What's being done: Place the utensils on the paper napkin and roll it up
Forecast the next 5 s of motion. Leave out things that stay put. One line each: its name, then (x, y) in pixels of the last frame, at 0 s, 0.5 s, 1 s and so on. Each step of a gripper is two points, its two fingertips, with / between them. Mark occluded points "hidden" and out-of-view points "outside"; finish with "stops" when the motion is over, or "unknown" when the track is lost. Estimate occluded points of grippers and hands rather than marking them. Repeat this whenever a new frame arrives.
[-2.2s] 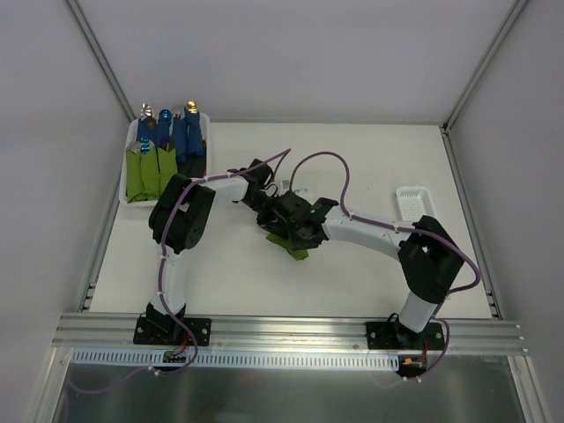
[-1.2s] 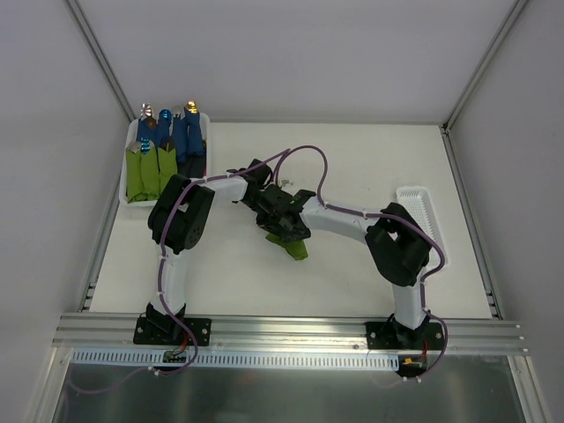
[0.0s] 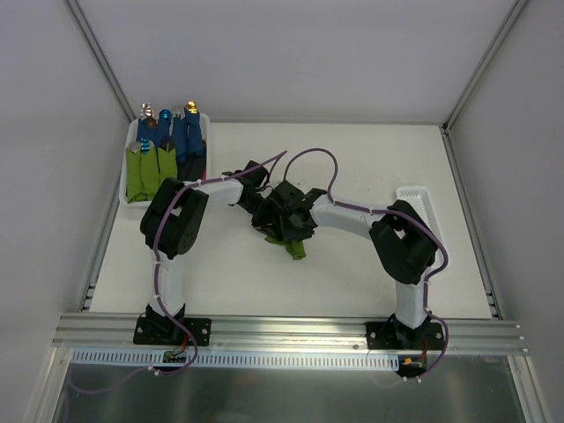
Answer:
green paper napkin: (285, 231) (283, 230) (280, 229) (281, 230) (283, 232) (285, 234) (285, 236) (286, 237) (289, 238) (291, 240) (292, 244)
silver fork: hidden (282, 224) (281, 223) (283, 224) (286, 226) (287, 228) (289, 229) (290, 231) (293, 231) (294, 233) (297, 236)
silver knife: hidden (283, 224) (282, 223) (284, 224) (286, 226) (288, 228) (289, 229) (291, 231) (294, 231) (295, 233) (298, 236)
robot's left gripper: (281, 239)/(281, 239) (276, 240)/(277, 240) (276, 239)/(277, 239) (277, 235)/(280, 234) (281, 228)/(286, 228) (280, 231)/(286, 231) (278, 233)/(286, 232) (281, 227)/(290, 225) (282, 232)/(297, 228) (285, 238)/(298, 234) (287, 235)/(300, 232)
robot's right gripper: (292, 241)/(299, 240) (284, 239)/(289, 239) (280, 238)/(283, 239) (283, 238)/(285, 239) (286, 240)/(288, 240) (288, 242)/(290, 242) (288, 244)/(291, 245) (290, 244)/(292, 245) (293, 245)/(295, 246) (294, 247)/(296, 248) (296, 250)/(298, 250)

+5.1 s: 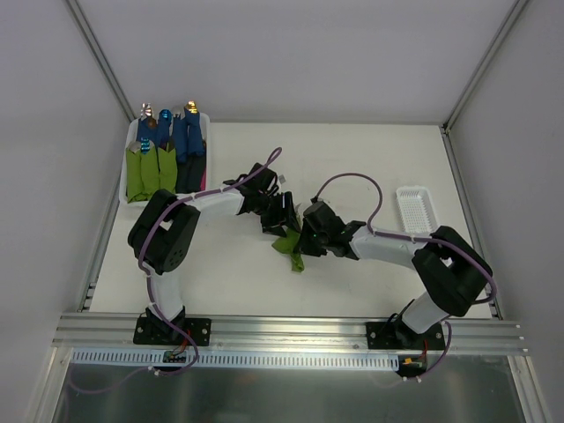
green paper napkin: (293, 244) (295, 242) (296, 241) (297, 241) (296, 241) (297, 241) (302, 224) (303, 201) (293, 182) (287, 173) (291, 171)
silver fork: (297, 236) (298, 235) (299, 233) (299, 233) (297, 232) (298, 232) (303, 217) (302, 194) (290, 175) (283, 168) (287, 167)
silver knife: (298, 236) (299, 235) (300, 233) (300, 233) (298, 232) (300, 232) (304, 217) (303, 194) (291, 174) hidden hidden
robot's left gripper: (288, 235)/(300, 231) (286, 238)/(300, 234) (288, 238)/(302, 234) (292, 238)/(305, 233) (295, 237)/(303, 234) (299, 236)/(300, 236) (300, 220)/(302, 220) (303, 204)/(303, 203) (292, 170)/(293, 168) (285, 170)/(286, 168) (287, 167)/(288, 164)
robot's right gripper: (296, 250)/(298, 250) (299, 249)/(301, 249) (299, 246)/(301, 246) (299, 248)/(301, 248) (296, 250)/(298, 250) (297, 250)/(299, 250) (304, 219)/(315, 217) (337, 205)/(355, 207) (323, 209)/(337, 210) (291, 195)/(307, 195) (287, 184)/(303, 187)

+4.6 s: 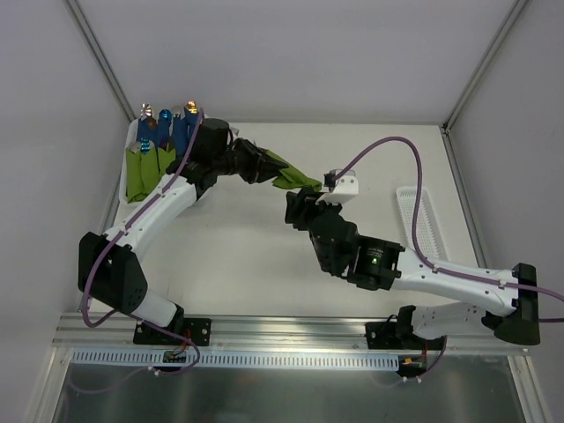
green paper napkin: (289, 173) (292, 171) (288, 175) (286, 178) (287, 180) (292, 185) (298, 187) (296, 184) (294, 194) (288, 215) (289, 210)
silver fork: (285, 167) (287, 167) (284, 171) (282, 173) (282, 176) (288, 180) (293, 182) (292, 177) (290, 186) (285, 205) (285, 200)
silver knife: hidden hidden hidden hidden hidden hidden hidden (294, 176) (294, 186) (290, 206) (290, 201)
robot's left gripper: (286, 169)/(286, 167) (287, 167)/(288, 164) (286, 171)/(287, 169) (285, 175)/(286, 173) (286, 178)/(286, 175) (287, 179)/(288, 177) (288, 180)/(289, 178) (294, 181)/(294, 180) (294, 186)/(293, 186) (287, 211)/(286, 210) (287, 204)/(286, 203)
robot's right gripper: (290, 192)/(307, 193) (291, 182)/(306, 185) (305, 175)/(318, 182) (301, 179)/(312, 187) (295, 187)/(304, 192) (307, 195)/(307, 195) (314, 200)/(326, 203) (354, 209)/(374, 209) (321, 201)/(342, 199) (294, 202)/(298, 197) (288, 198)/(284, 199)

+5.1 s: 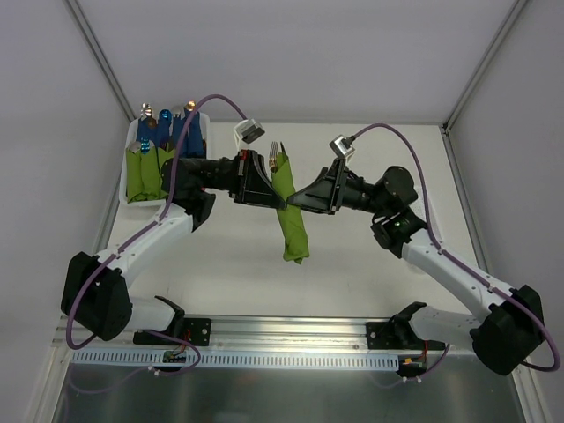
green paper napkin: (289, 209) (293, 194) (293, 191) (293, 190) (293, 190) (293, 191) (293, 192) (290, 196) (281, 189) (267, 187) (256, 185)
silver fork: (285, 199) (289, 185) (288, 182) (288, 182) (288, 182) (289, 182) (288, 183) (284, 186) (277, 179) (262, 177) (252, 175)
silver knife: (291, 199) (293, 185) (293, 183) (293, 182) (293, 182) (293, 182) (292, 183) (287, 186) (280, 178) (266, 176) (255, 174)
robot's left gripper: (288, 203)/(287, 203) (291, 188)/(290, 188) (289, 185)/(288, 184) (289, 185)/(288, 184) (289, 185)/(288, 184) (290, 184)/(289, 184) (289, 187)/(288, 186) (286, 192)/(285, 192) (265, 186)/(264, 190) (259, 182)/(259, 184) (258, 184)/(257, 184)
robot's right gripper: (287, 199)/(283, 201) (285, 200)/(272, 205) (289, 201)/(277, 207) (277, 208)/(264, 216) (280, 201)/(267, 209) (285, 201)/(279, 205) (284, 209)/(283, 210) (282, 213)/(282, 213) (270, 204)/(271, 204) (251, 200)/(252, 200) (243, 198)/(244, 198)

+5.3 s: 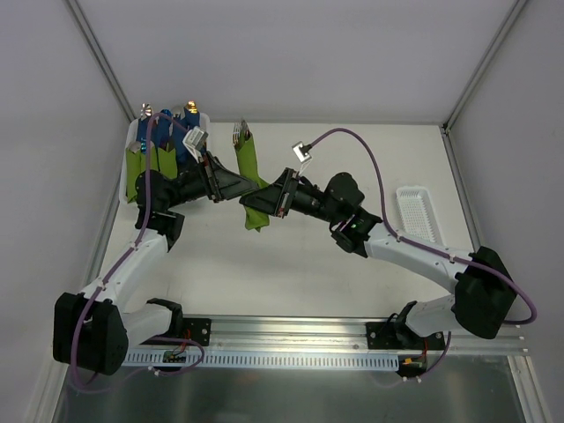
green paper napkin: (252, 183) (253, 183) (254, 186) (253, 188) (253, 189) (253, 192) (243, 180) (216, 158) (197, 158) (186, 167) (183, 169)
silver fork: (248, 174) (249, 173) (252, 176) (251, 178) (251, 180) (250, 182) (240, 172) (213, 150) (195, 149) (185, 159) (182, 162)
silver knife: (251, 173) (252, 173) (256, 176) (256, 178) (256, 179) (256, 181) (245, 171) (219, 150) (199, 149) (189, 159) (186, 162)
robot's left gripper: (258, 183)/(257, 182) (258, 180)/(257, 180) (260, 185)/(260, 185) (260, 187)/(260, 187) (260, 190)/(260, 190) (259, 194)/(259, 193) (255, 184)/(255, 184) (217, 155)/(218, 155) (196, 162)/(196, 162) (190, 165)/(191, 165) (187, 168)/(187, 167)
robot's right gripper: (241, 199)/(242, 198) (241, 198)/(241, 198) (252, 196)/(257, 194) (255, 197)/(255, 197) (255, 197)/(255, 197) (255, 200)/(255, 200) (255, 195)/(262, 194) (272, 193)/(280, 193) (275, 196)/(284, 196) stops

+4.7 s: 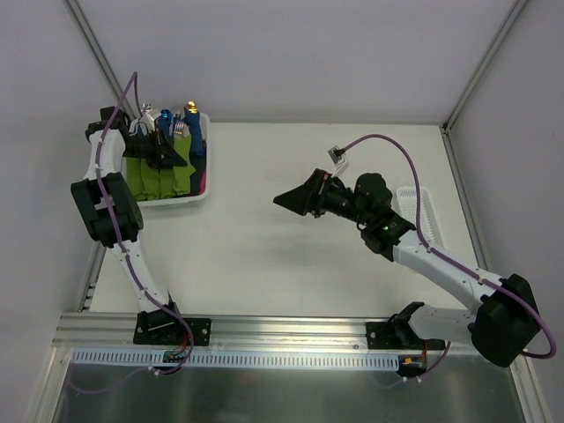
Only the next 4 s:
robot's left gripper: (187, 163)/(187, 163) (187, 169)/(188, 169) (184, 171)/(186, 170) (177, 169)/(184, 165) (166, 152)/(172, 151) (181, 163)/(183, 162) (187, 173)/(189, 172) (217, 196)/(224, 198) (224, 204)/(244, 219)
robot's right gripper: (275, 199)/(285, 199) (275, 199)/(285, 199) (275, 199)/(285, 200) (275, 200)/(285, 200) (275, 200)/(285, 201) (279, 204)/(290, 204) (287, 209)/(299, 211) (313, 214)/(329, 215) (344, 234)/(372, 232)

